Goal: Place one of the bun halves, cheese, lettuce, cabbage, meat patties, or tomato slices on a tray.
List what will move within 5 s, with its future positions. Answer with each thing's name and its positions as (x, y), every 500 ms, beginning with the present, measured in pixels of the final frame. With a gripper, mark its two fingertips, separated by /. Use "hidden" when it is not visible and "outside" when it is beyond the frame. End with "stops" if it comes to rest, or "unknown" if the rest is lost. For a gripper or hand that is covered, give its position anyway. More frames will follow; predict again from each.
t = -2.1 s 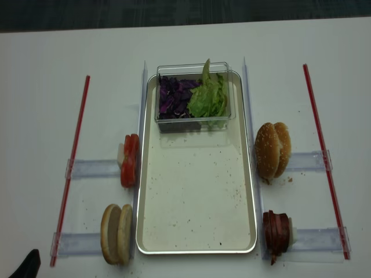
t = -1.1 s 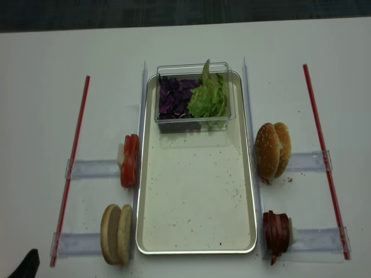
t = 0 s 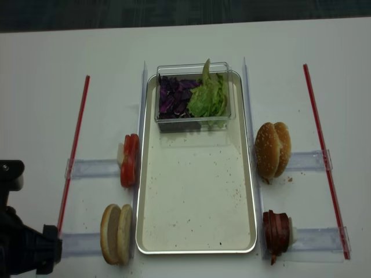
black robot gripper: (2, 277)/(45, 272) (13, 259)/(50, 245) (16, 244)/(56, 229) (43, 235)/(86, 227) (94, 236)/(137, 236) (103, 237)/(150, 238) (110, 239)/(157, 242) (114, 234)/(142, 235) (120, 231)/(134, 232) (120, 229)/(132, 230) (120, 227)/(130, 228)

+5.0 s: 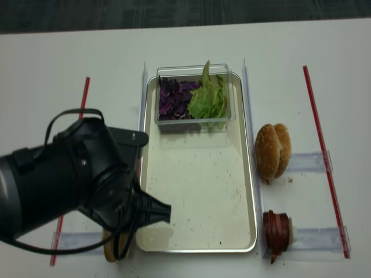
plain bun half: (125, 231) (125, 225) (126, 219) (145, 197) (165, 176) (191, 163) (201, 166) (200, 170) (199, 169) (198, 171) (195, 174)
black robot gripper: (120, 227)/(130, 228) (120, 221)/(131, 222) (121, 214)/(131, 215) (140, 193)/(150, 193) (159, 171)/(169, 171) (186, 158)/(195, 156) (198, 161)/(205, 157) (198, 165)/(204, 160) (196, 164)/(203, 159) (195, 165)/(202, 161) (194, 169)/(201, 164)

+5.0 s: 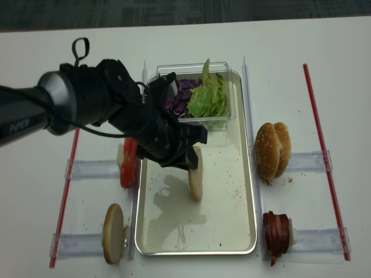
plain bun half: (195, 174) (193, 178) (191, 182) stops
black robot gripper: (194, 169)/(201, 164) (180, 173)/(200, 168) (166, 177)/(199, 173) (165, 175)/(201, 170) (166, 161)/(203, 157) (155, 149)/(195, 147) (107, 156)/(151, 161) (68, 148)/(113, 153) (10, 163)/(57, 156) (5, 208)/(47, 198) (10, 227)/(39, 225)

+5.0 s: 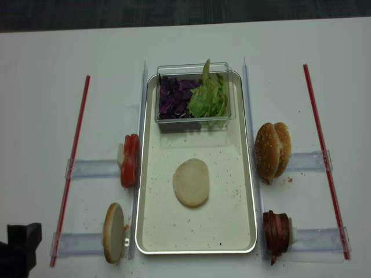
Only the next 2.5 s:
black robot gripper: (10, 227)/(39, 225) (12, 252)/(35, 240) (27, 245)/(31, 245) (29, 246)/(33, 246) (31, 246)/(35, 246) (32, 246)/(36, 246)

